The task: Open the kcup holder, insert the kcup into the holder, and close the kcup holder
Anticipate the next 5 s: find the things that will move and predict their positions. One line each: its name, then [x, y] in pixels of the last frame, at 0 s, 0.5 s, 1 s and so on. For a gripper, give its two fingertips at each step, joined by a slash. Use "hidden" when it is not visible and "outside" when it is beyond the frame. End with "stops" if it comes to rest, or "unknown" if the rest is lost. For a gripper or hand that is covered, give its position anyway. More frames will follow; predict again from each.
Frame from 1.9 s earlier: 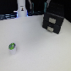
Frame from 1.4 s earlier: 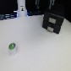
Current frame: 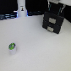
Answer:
black k-cup holder drawer with silver handle: [53, 18] [53, 18] [53, 18] [53, 18] [53, 18] [53, 20] [53, 21] [52, 23] [52, 25] [51, 27] [51, 27]
robot gripper: [49, 11]/[58, 15] [49, 13]/[58, 18] [49, 18]/[57, 23] [49, 19]/[57, 23] [49, 20]/[56, 23] [48, 22]/[56, 25] [47, 25]/[55, 29] [46, 28]/[54, 32] [45, 32]/[54, 36] [44, 34]/[53, 40] [42, 34]/[52, 41]

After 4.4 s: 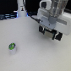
robot gripper: [44, 34]/[53, 39] [43, 34]/[53, 41] [41, 33]/[52, 42] [37, 33]/[45, 44] [33, 33]/[39, 46] [29, 33]/[32, 48] [24, 33]/[25, 47] [19, 35]/[18, 50] [16, 36]/[13, 52] [15, 38]/[12, 54] [14, 40]/[11, 56]

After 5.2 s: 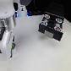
white k-cup with green lid: [13, 48] [13, 48] [13, 48] [15, 43] [20, 30] [29, 19] [37, 13] [44, 10] [49, 9] [52, 11] [53, 14]
robot gripper: [14, 41]/[11, 57] [13, 43]/[11, 55] [14, 43]/[12, 52] [15, 37]/[14, 46] [20, 25]/[20, 32] [27, 13]/[30, 18] [35, 8]/[40, 12] [42, 5]/[47, 8] [47, 5]/[53, 7] [49, 7]/[56, 9] [50, 10]/[56, 12]

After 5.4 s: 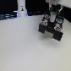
white k-cup with green lid: [53, 17] [53, 18] [53, 18] [53, 18] [53, 18] [53, 18] [53, 19] [52, 20] [52, 22] [52, 23] [52, 24]
robot gripper: [51, 12]/[57, 15] [50, 14]/[56, 17] [51, 14]/[57, 16] [51, 14]/[57, 16] [51, 14]/[57, 16] [51, 13]/[57, 15] [51, 14]/[57, 17] [50, 15]/[56, 18] [50, 18]/[56, 20] [50, 18]/[57, 21] [49, 18]/[59, 21]

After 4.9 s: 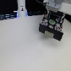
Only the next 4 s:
black k-cup holder drawer with silver handle: [51, 27] [51, 27] [51, 27] [51, 27] [52, 26] [52, 26] [52, 26] [52, 23] [53, 20]
robot gripper: [49, 18]/[59, 21] [49, 16]/[61, 19] [47, 21]/[59, 25] [44, 26]/[57, 32] [45, 30]/[57, 33] [46, 34]/[57, 35] [46, 37]/[57, 37] [48, 32]/[57, 32] [50, 27]/[58, 27]

